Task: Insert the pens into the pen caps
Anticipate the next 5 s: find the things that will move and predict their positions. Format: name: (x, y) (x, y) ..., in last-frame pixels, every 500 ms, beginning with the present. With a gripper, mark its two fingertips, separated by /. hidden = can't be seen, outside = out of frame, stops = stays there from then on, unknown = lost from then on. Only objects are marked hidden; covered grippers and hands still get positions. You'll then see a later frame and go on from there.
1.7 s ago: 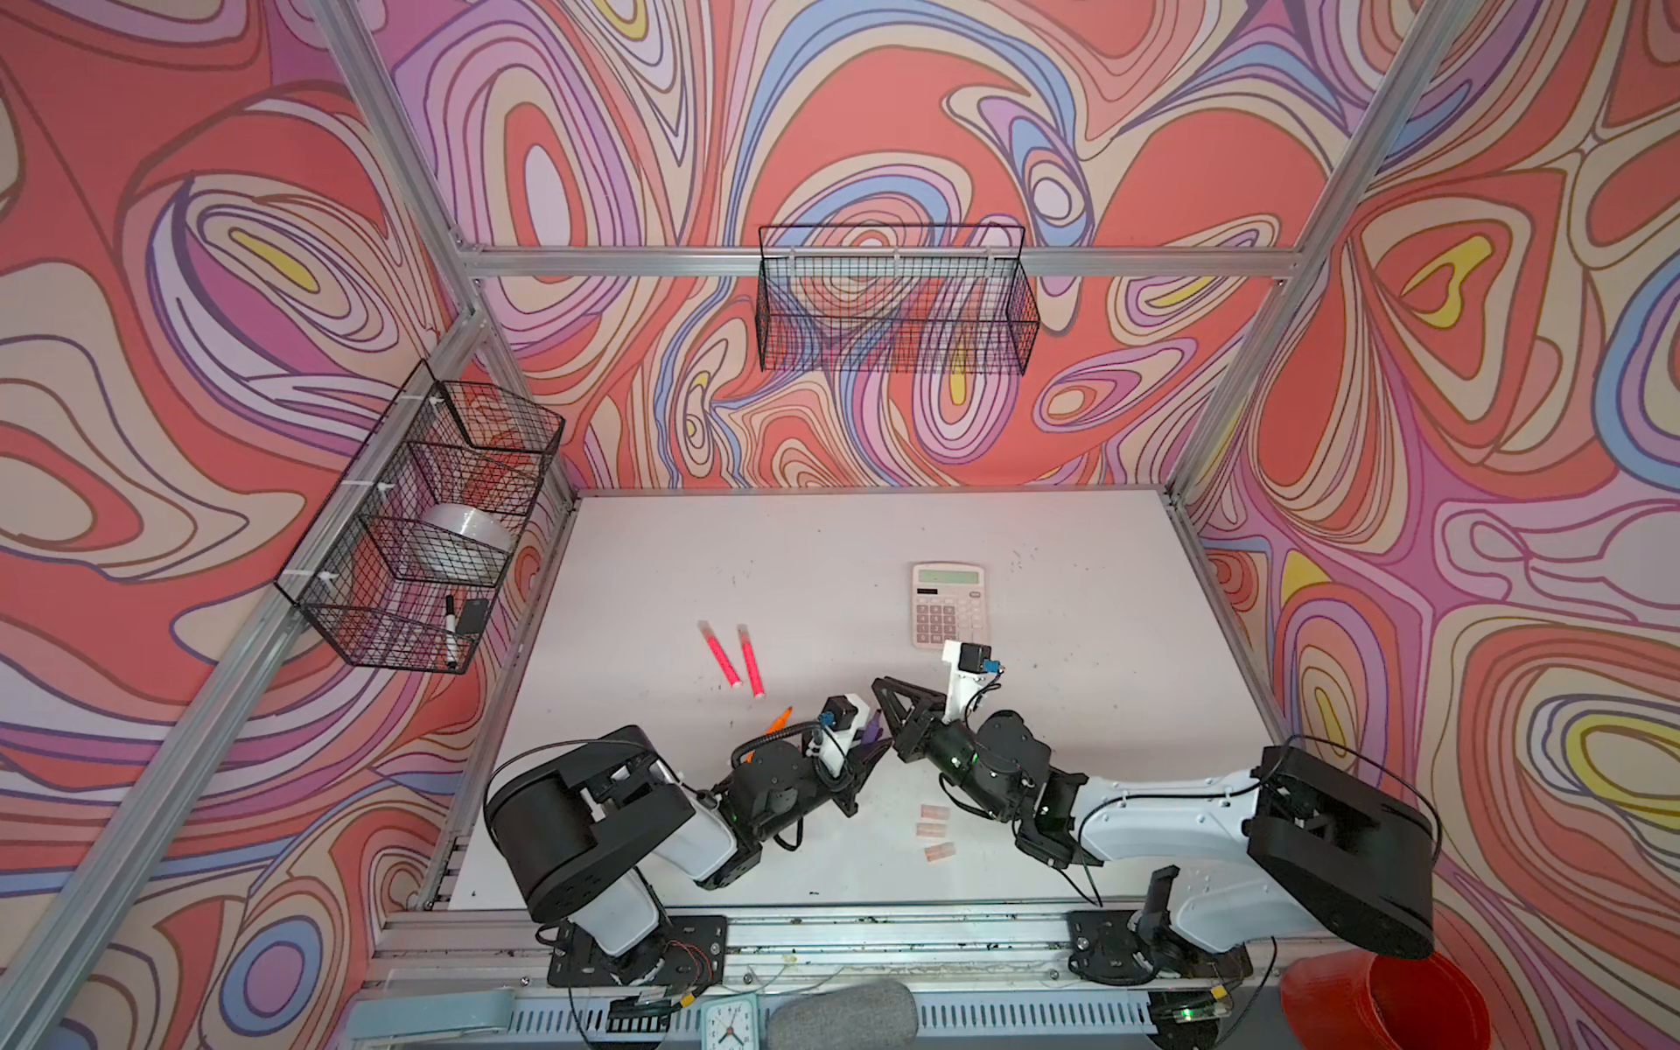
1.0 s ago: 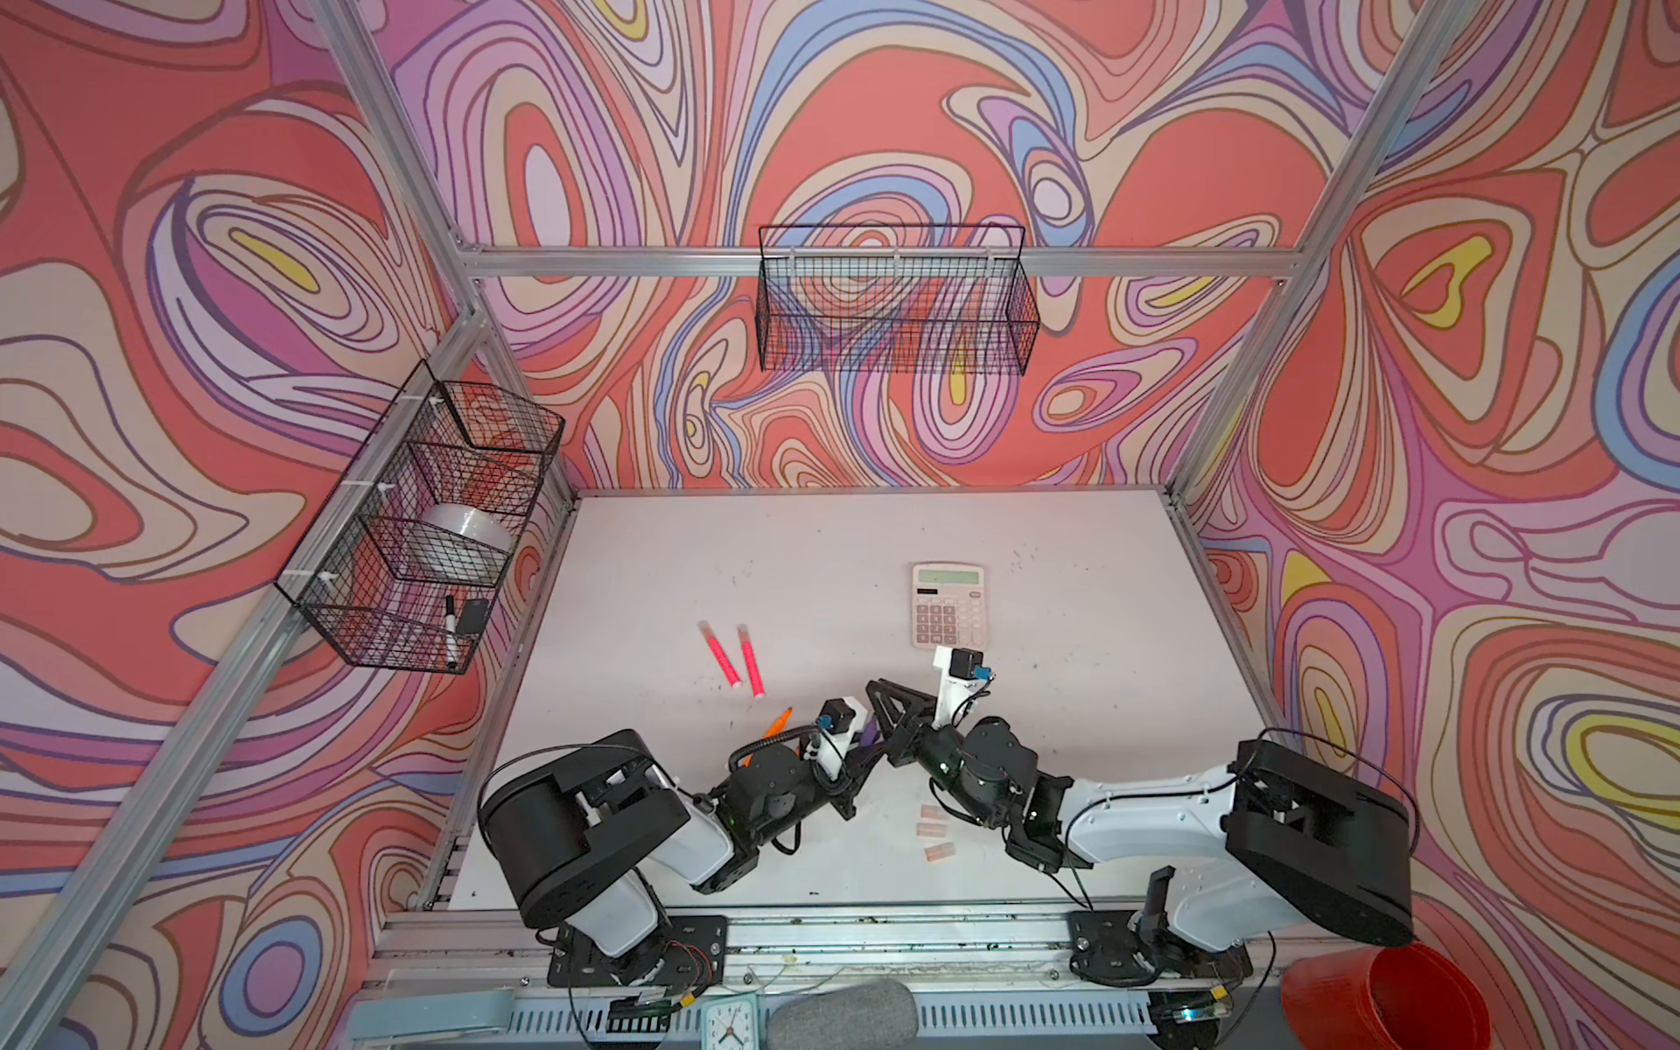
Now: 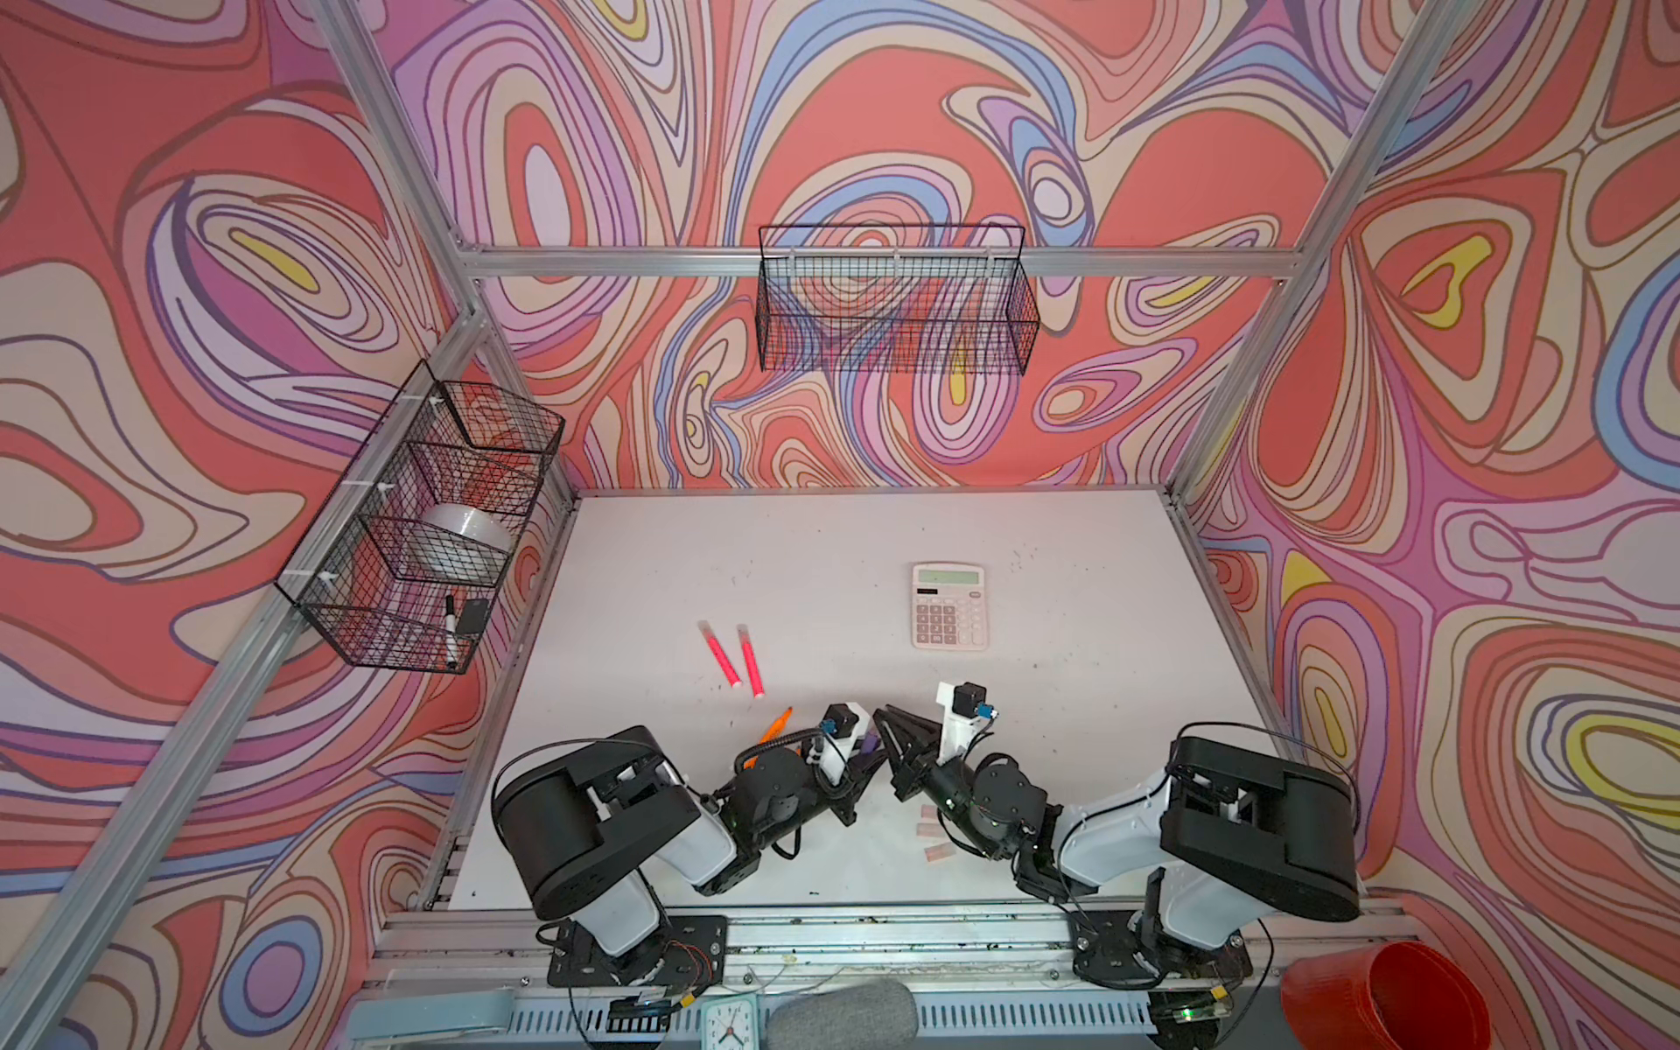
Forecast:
robot's left gripper: (882, 745)/(888, 751) (885, 737)/(892, 743) (893, 734)/(899, 740) (901, 733)/(907, 740) (903, 733)/(908, 740) (898, 732)/(904, 738) (893, 728)/(899, 734) (905, 712)/(911, 718) (914, 700)/(921, 707) (898, 706)/(904, 713) (901, 715)/(906, 722)
robot's right gripper: (877, 714)/(880, 712) (860, 742)/(884, 728) (892, 712)/(909, 705) (911, 680)/(929, 681) (895, 684)/(905, 685) (889, 687)/(893, 687) (884, 688)/(888, 688) (893, 677)/(898, 677) (901, 669)/(906, 669) (884, 674)/(888, 674) (885, 681)/(890, 680)

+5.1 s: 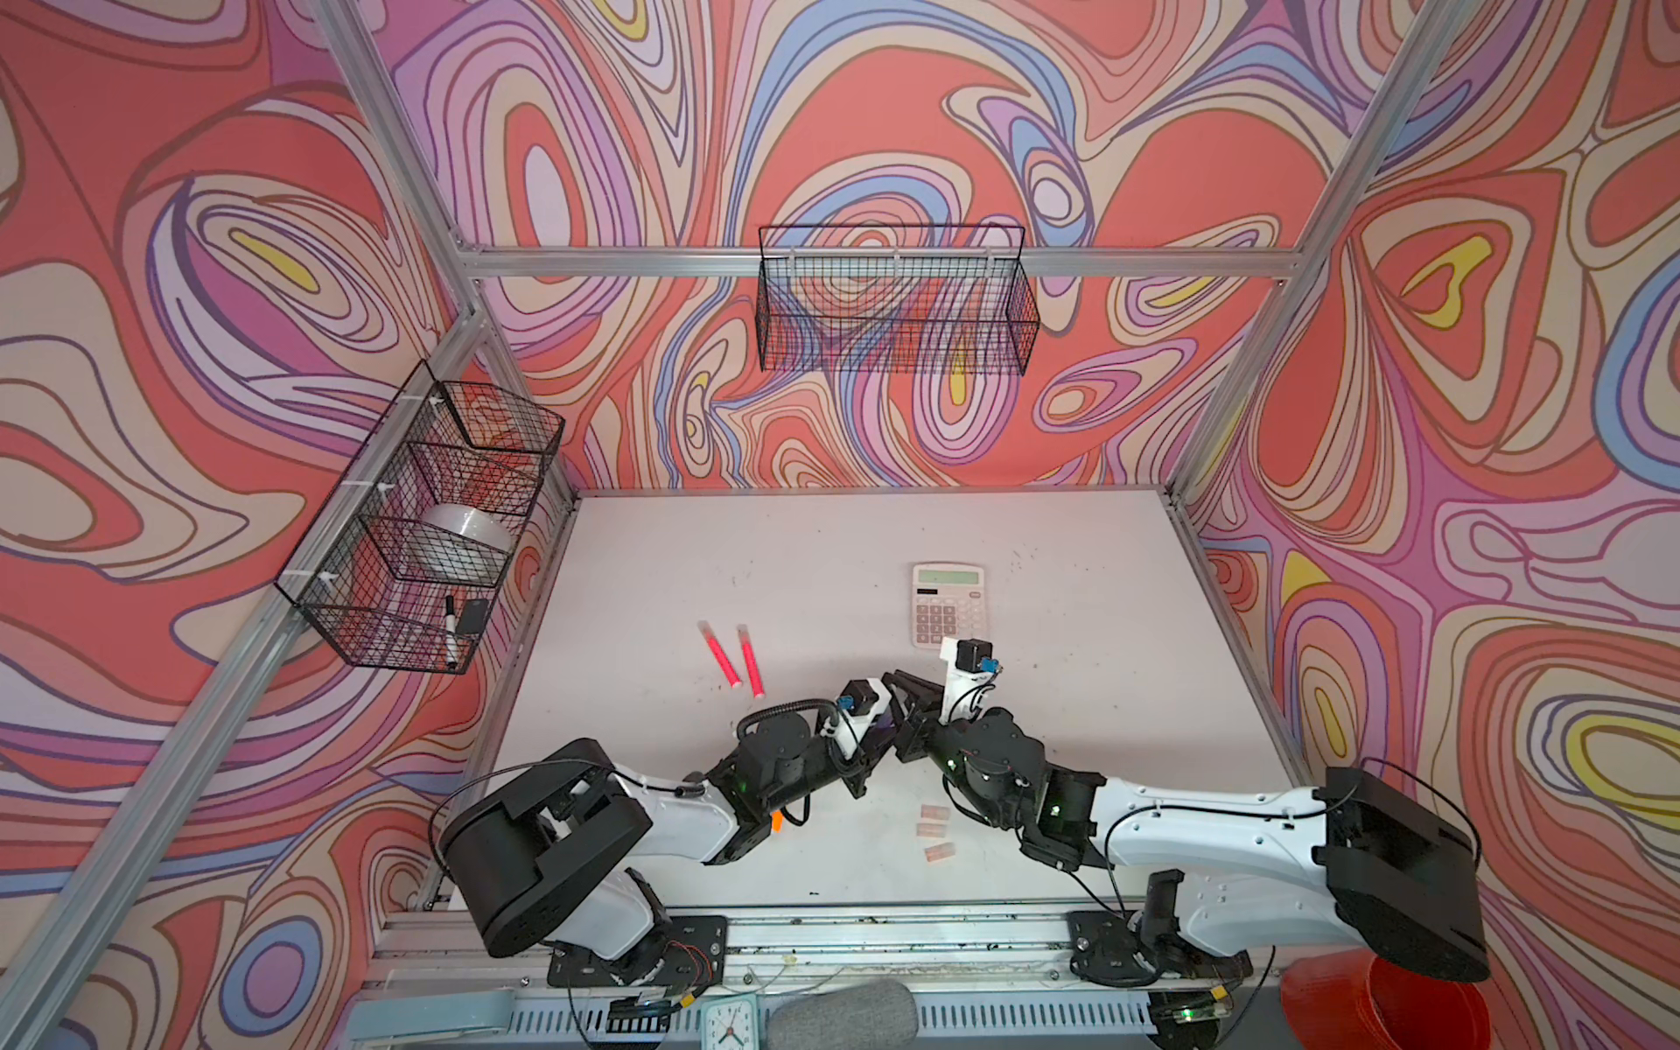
purple pen: hidden (890, 703) (896, 690) (887, 703) (847, 671) (806, 638) hidden hidden hidden hidden hidden
robot's left gripper: (901, 715)/(906, 722) (906, 690)/(912, 697) (914, 672)/(920, 679) (908, 691)/(914, 698) (878, 653)/(884, 658) (815, 631)/(823, 632) (799, 627)/(807, 626) (782, 643)/(790, 642) (777, 639)/(785, 637) stops
robot's right gripper: (885, 681)/(890, 680) (889, 661)/(894, 660) (899, 648)/(904, 648) (892, 663)/(896, 662) (885, 709)/(910, 705) (924, 720)/(956, 719) stops

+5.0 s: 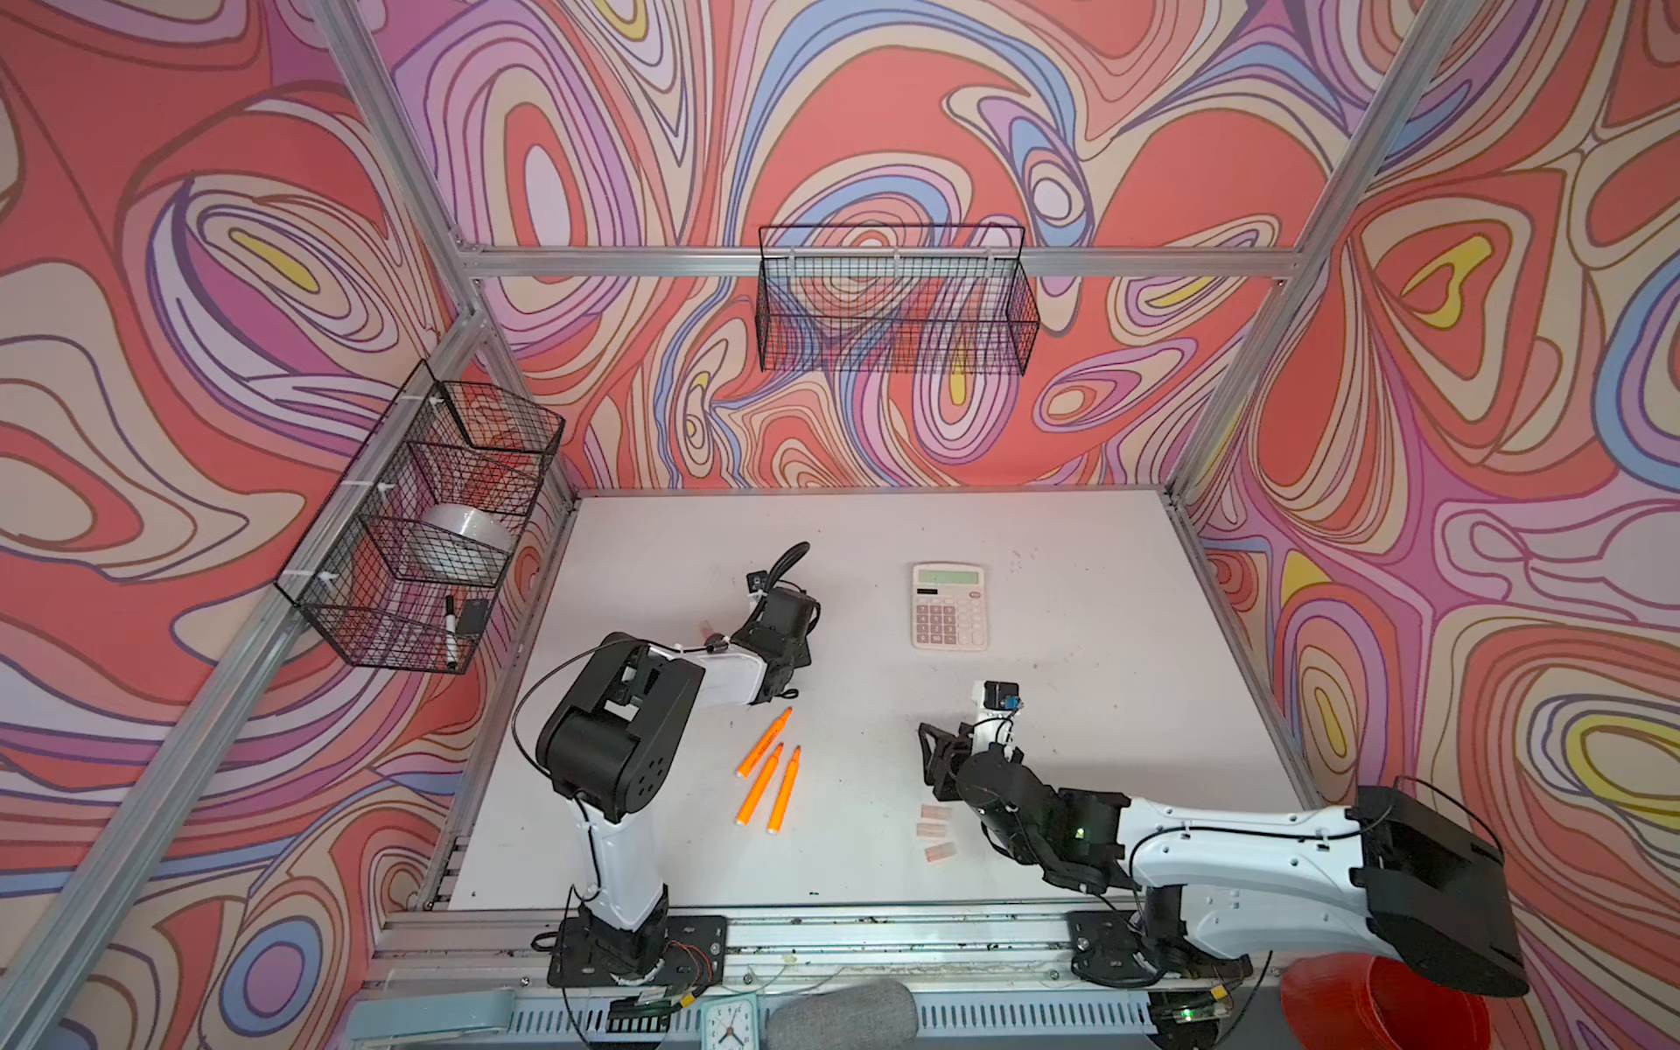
orange pen: (785, 790) (785, 790) (785, 790) (785, 790) hidden hidden (858, 717) stops
robot's left gripper: (767, 640)/(785, 636) (758, 613)/(792, 608) (774, 726)/(803, 730) (771, 792)/(798, 798) (772, 802)/(790, 806) (786, 796)/(790, 798) (827, 758)/(832, 760) (860, 739)/(865, 742) stops
robot's right gripper: (922, 726)/(958, 727) (921, 727)/(958, 727) (899, 728)/(933, 728) (890, 740)/(921, 738) (884, 740)/(913, 739) (884, 741)/(912, 739) (879, 734)/(904, 733) (861, 722)/(881, 721) (867, 721)/(871, 721) stops

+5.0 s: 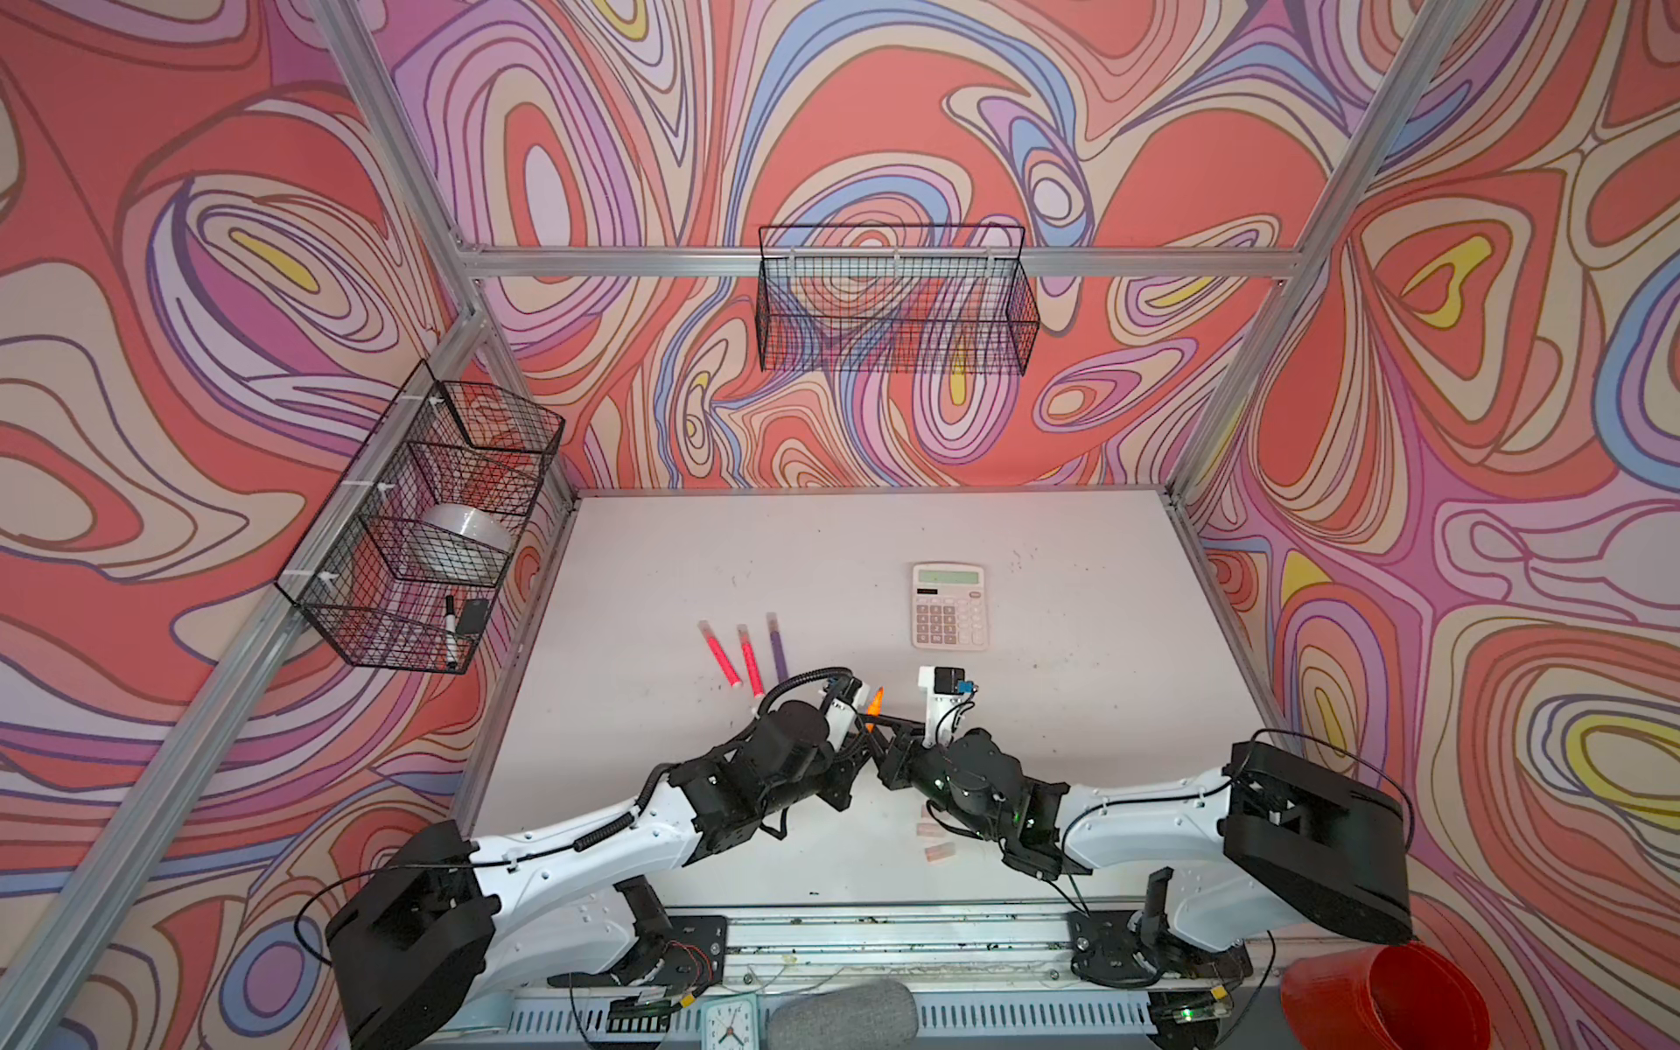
orange pen: (869, 714) (840, 709) (832, 711) (837, 716) (837, 719) (835, 719) stops
robot's left gripper: (866, 743)/(873, 748) (836, 730)/(844, 735) stops
robot's right gripper: (858, 719)/(862, 718) (851, 728)/(871, 726) (920, 779)/(947, 776) (919, 812)/(952, 805) (897, 813)/(923, 805) (906, 823)/(937, 810) (919, 836)/(951, 821) (947, 874)/(958, 869) (936, 858)/(946, 854) (924, 820)/(936, 818) (906, 767)/(918, 765)

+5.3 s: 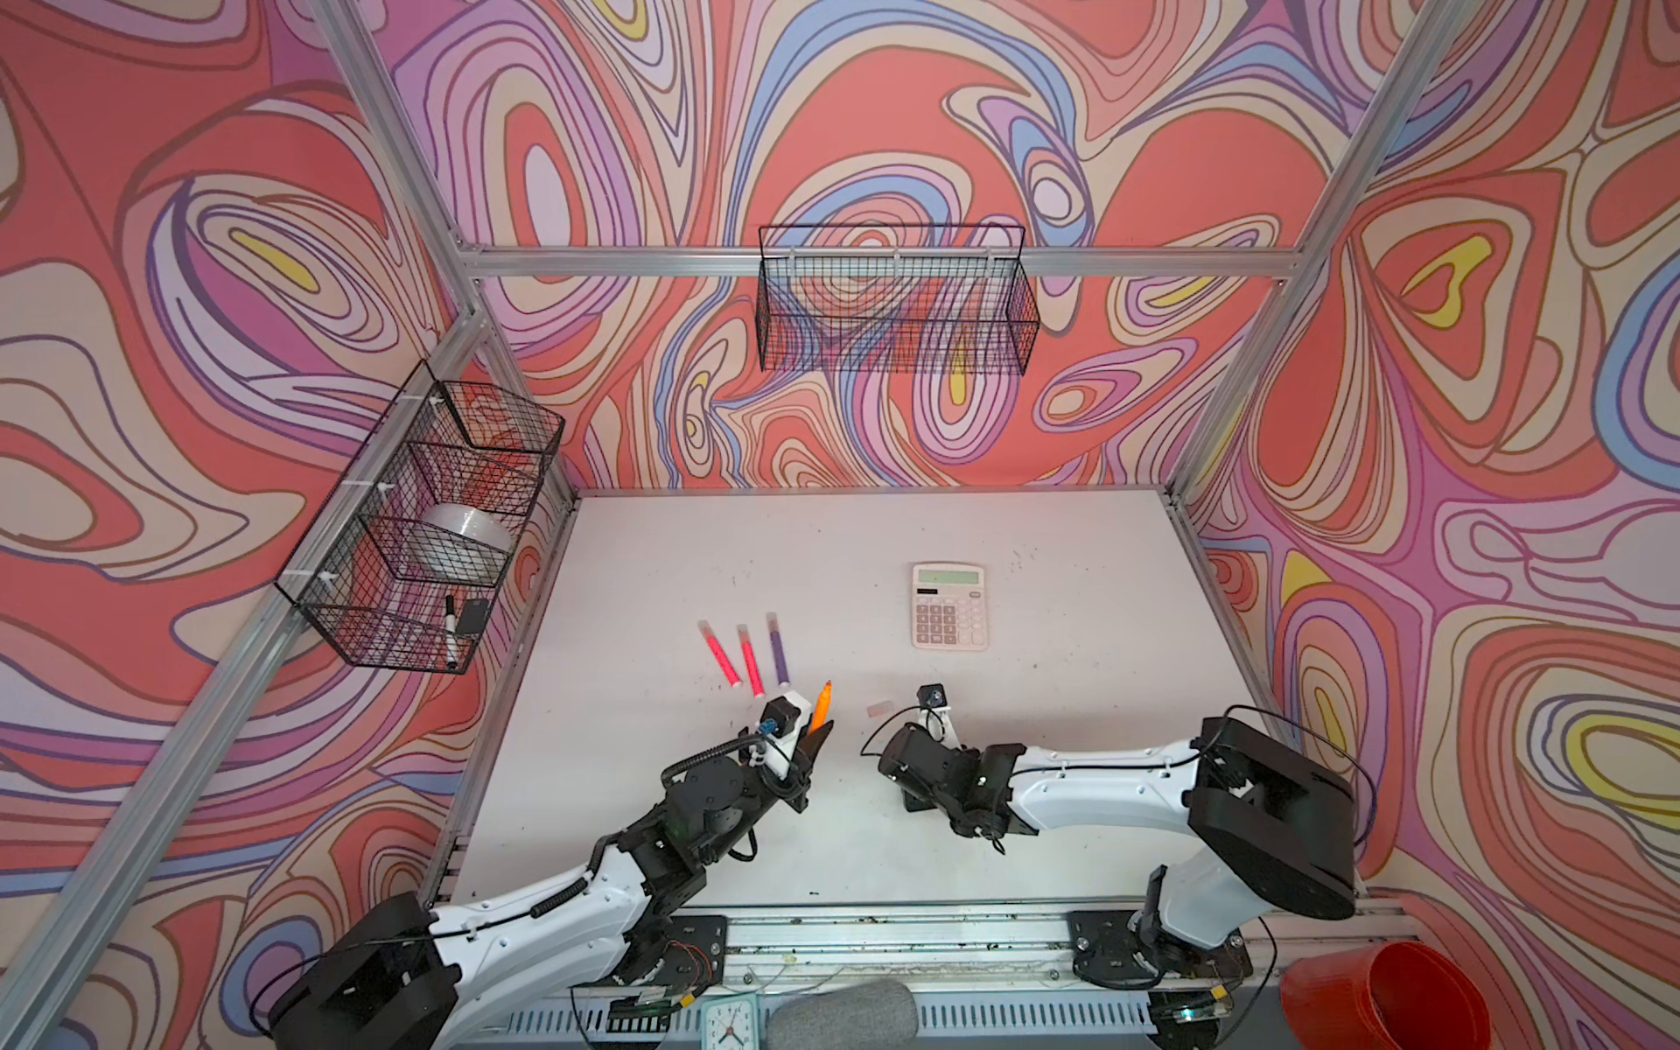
orange pen: (819, 711) (806, 708) (793, 705) (786, 706) (784, 709) (781, 709) (780, 709) (783, 700) (827, 721) (840, 718) (843, 710)
robot's left gripper: (822, 716)/(830, 722) (796, 710)/(805, 714) (790, 711)/(799, 715) (788, 714)/(797, 718) (784, 714)/(793, 718) (782, 715)/(790, 719) (781, 715)/(790, 719) (792, 706)/(801, 710) (831, 737)/(839, 743) (847, 733)/(855, 739) (847, 727)/(855, 732)
robot's right gripper: (911, 763)/(935, 760) (877, 685)/(916, 690) (854, 688)/(889, 696) (830, 673)/(860, 679) (850, 677)/(870, 678) (855, 680)/(871, 680) (858, 682)/(865, 682) (874, 701)/(880, 701) (882, 646)/(887, 646) (864, 643)/(868, 642) (854, 652)/(858, 651)

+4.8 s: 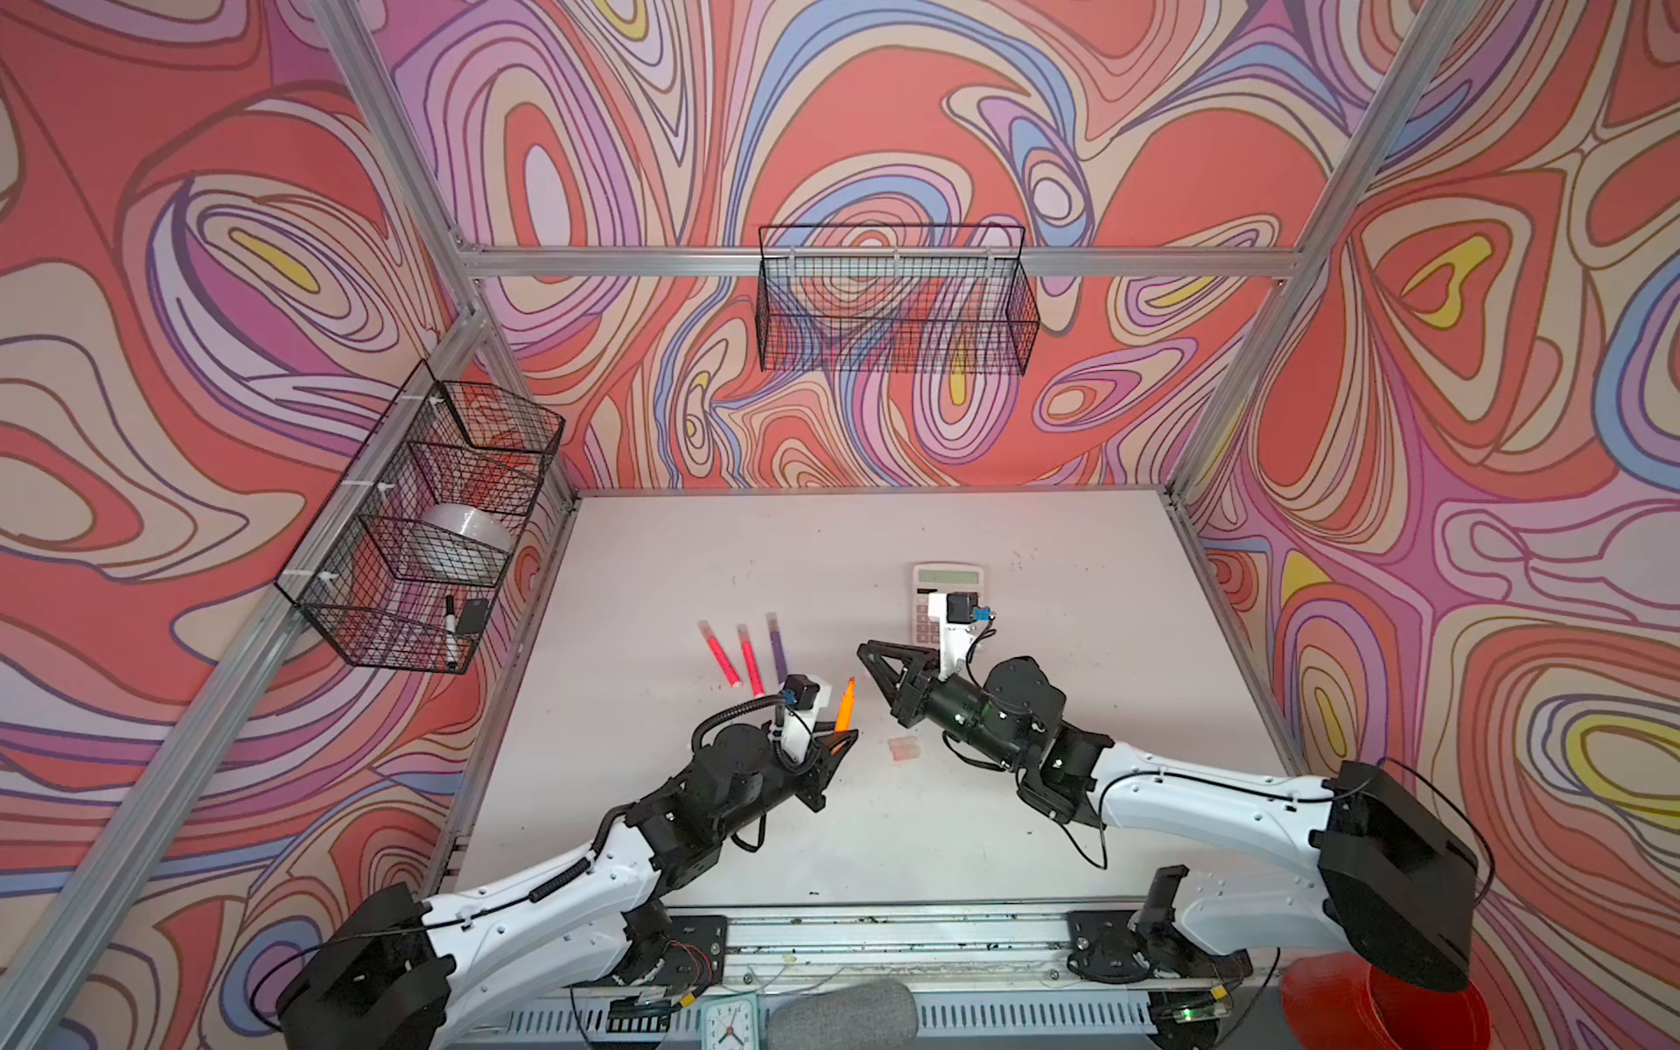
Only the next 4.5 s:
orange pen: (843, 711) (843, 709) (840, 709) (840, 709) (843, 703) (840, 682) (853, 711) (853, 711) (848, 706) (845, 669)
translucent pink pen cap: hidden hidden hidden hidden hidden (843, 656) (864, 682) hidden hidden hidden
robot's left gripper: (848, 728)/(855, 733) (846, 726)/(854, 731) (844, 722)/(852, 727) (844, 722)/(852, 727) (850, 714)/(858, 720) (849, 698)/(856, 704) (861, 722)/(867, 730) (860, 720)/(866, 728) (849, 707)/(856, 714) (845, 665)/(853, 672)
robot's right gripper: (861, 648)/(864, 647) (849, 646)/(852, 645) (837, 649)/(840, 648) (840, 656)/(843, 655) (846, 665)/(852, 661) (852, 696)/(877, 674) (859, 662)/(878, 648) (850, 660)/(855, 658) (845, 656)/(849, 654) (846, 624)/(850, 622)

